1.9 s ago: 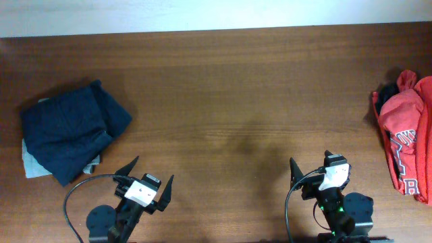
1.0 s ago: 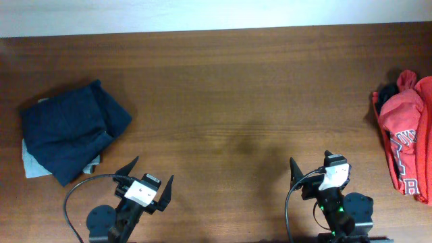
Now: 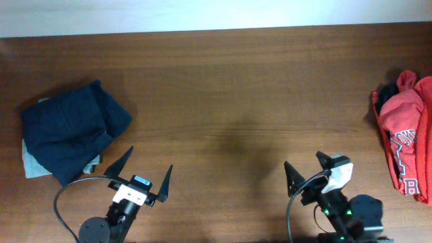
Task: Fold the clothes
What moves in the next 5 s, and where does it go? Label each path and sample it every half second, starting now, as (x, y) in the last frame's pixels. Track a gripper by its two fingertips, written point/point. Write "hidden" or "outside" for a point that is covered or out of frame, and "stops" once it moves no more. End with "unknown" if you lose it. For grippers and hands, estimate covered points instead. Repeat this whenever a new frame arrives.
orange-red T-shirt with white lettering: (425, 138) (425, 138) (425, 138) (425, 138) (425, 134) (406, 95) (346, 89) (423, 152) (421, 126) (361, 85) (287, 70)
red soccer-print shirt: (404, 132) (404, 132) (404, 132) (404, 131) (403, 129) (389, 83) (348, 62) (368, 127) (366, 127) (374, 133) (377, 135)
black garment: (390, 101) (390, 101) (390, 101) (390, 101) (390, 99) hidden hidden (344, 155) (344, 159) (355, 164) (360, 166)
robot's left gripper: (132, 151)/(170, 168) (121, 110)/(160, 122) (127, 96)/(162, 103) (127, 96)/(162, 103) (128, 100)/(162, 107) (127, 93)/(162, 100) (126, 90)/(161, 98) (125, 85)/(160, 94) (124, 85)/(160, 94) (120, 85)/(156, 93) (111, 85)/(149, 92)
robot's right gripper: (288, 162)/(319, 153) (302, 131)/(337, 131) (383, 105)/(410, 133) outside (426, 123)/(428, 127) outside outside outside outside outside outside

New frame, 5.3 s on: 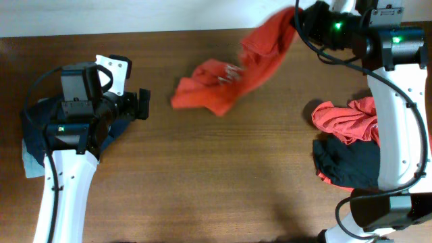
orange-red T-shirt with white lettering: (236, 71) (246, 94) (246, 94) (246, 94) (246, 94) (246, 94) (246, 93) (247, 92) (267, 110) stops
red soccer-print shirt: (377, 135) (377, 135) (385, 135) (392, 135) (395, 136) stops
black garment: (360, 166) (360, 166) (371, 170) (380, 173) (385, 174) (389, 175) stops
robot's left gripper: (110, 85)/(148, 92) (110, 83)/(148, 90) (110, 85)/(148, 92) (110, 85)/(148, 92) (110, 85)/(148, 92) (145, 100)/(174, 106) (149, 96)/(178, 104) (166, 82)/(191, 93) (186, 88)/(211, 102) (213, 101)/(223, 107) (199, 76)/(199, 76)
robot's right gripper: (292, 22)/(294, 24) (341, 69)/(346, 72) (340, 141)/(340, 141) (383, 148)/(383, 149) (351, 101)/(353, 103) (277, 78)/(297, 80) (285, 71)/(285, 71) (296, 60)/(297, 60) (319, 72)/(343, 79) (324, 79)/(350, 89) (323, 82)/(349, 91)

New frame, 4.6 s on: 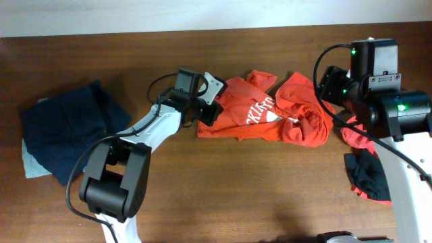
orange-red T-shirt with white lettering: (267, 112) (267, 112) (267, 112) (240, 103) (229, 102) (226, 104) (232, 104) stops
robot's left gripper: (220, 106)/(221, 107) (193, 67)/(200, 70) (210, 99)/(217, 103) (188, 83)/(188, 83) (167, 82)/(167, 82) (152, 86)/(152, 86) (145, 93)/(145, 93) (134, 72)/(148, 74) (211, 116)/(215, 122) (212, 121)/(217, 132) (212, 126)/(212, 126)
robot's right gripper: (324, 79)/(350, 89) (318, 84)/(345, 93) (305, 89)/(333, 97) (305, 91)/(330, 97) (253, 115)/(274, 116) (318, 127)/(319, 127) (319, 131)/(322, 132) (307, 111)/(316, 114) (294, 109)/(317, 118) stops

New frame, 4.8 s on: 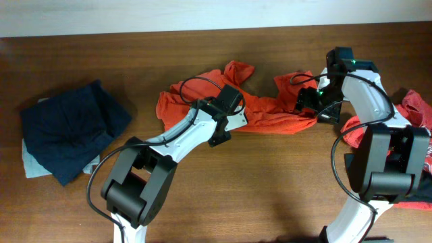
orange-red T-shirt with white lettering: (231, 106) (231, 106) (231, 106) (231, 106) (231, 106) (231, 106) (231, 106) (234, 105) (240, 104) stops
robot's left gripper: (215, 127)/(215, 129) (214, 128)/(214, 130) (219, 129)/(222, 136) (212, 125)/(215, 130) (220, 132)/(223, 137) (217, 117)/(220, 122) (216, 118)/(218, 120) (212, 102)/(212, 102) (206, 85)/(206, 85) (183, 84)/(183, 84) (185, 85)/(185, 85)
robot's right gripper: (295, 111)/(317, 120) (295, 111)/(317, 120) (295, 112)/(317, 121) (295, 112)/(317, 121) (295, 112)/(317, 121) (295, 112)/(317, 121) (295, 112)/(317, 121) (295, 113)/(317, 122) (294, 113)/(313, 120) (296, 101)/(306, 105) (268, 91)/(281, 96)

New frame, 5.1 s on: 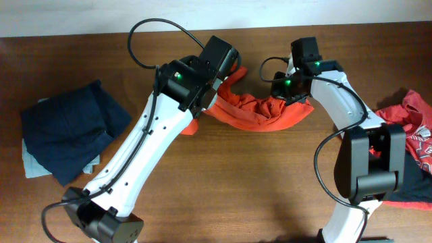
orange-red T-shirt with white lettering: (242, 107) (243, 109) (245, 112) (245, 112) (245, 112) (246, 111) (250, 109) (254, 106) (239, 109) (219, 114) (215, 115)
robot's left gripper: (185, 85)/(185, 85) (170, 81)/(171, 81) (160, 72)/(163, 75) (200, 120)/(204, 124) (203, 123)/(207, 127) (196, 120)/(202, 125) (200, 120)/(200, 120) (186, 79)/(186, 79) (139, 62)/(139, 62) (135, 66)/(135, 66) (134, 66)/(134, 66)
robot's right gripper: (274, 93)/(277, 94) (351, 79)/(351, 79) (347, 82)/(347, 82) (347, 83)/(348, 83) (347, 83)/(348, 83) (347, 83)/(348, 83) (347, 84)/(347, 84) (349, 85)/(349, 85) (353, 93)/(353, 93) (339, 78)/(354, 84) (265, 105)/(278, 104)

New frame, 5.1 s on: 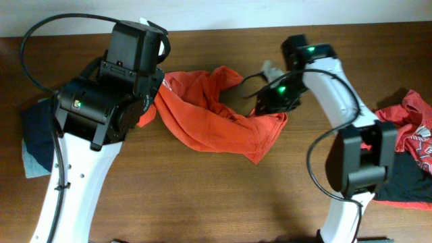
orange-red T-shirt with white lettering: (215, 115) (215, 115) (227, 108) (238, 103) (244, 105) (226, 115) (218, 118) (209, 121) (206, 121) (220, 114) (240, 105)
robot's left gripper: (134, 66)/(134, 66) (134, 68)/(134, 68) (135, 68)/(135, 68) (130, 66)/(130, 66) (121, 64)/(121, 64) (120, 60)/(120, 60) (120, 60)/(120, 60) (120, 59)/(120, 59) (121, 59)/(121, 59) (121, 59)/(121, 59) (116, 56)/(116, 56)
robot's right gripper: (253, 116)/(265, 114) (238, 121)/(252, 117) (252, 120)/(252, 119) (347, 74)/(348, 74) (348, 89)/(348, 89) (314, 124)/(326, 127) (294, 117)/(310, 118) (235, 148)/(248, 141) (236, 153)/(236, 153) (317, 100)/(317, 100) (344, 95)/(345, 95)

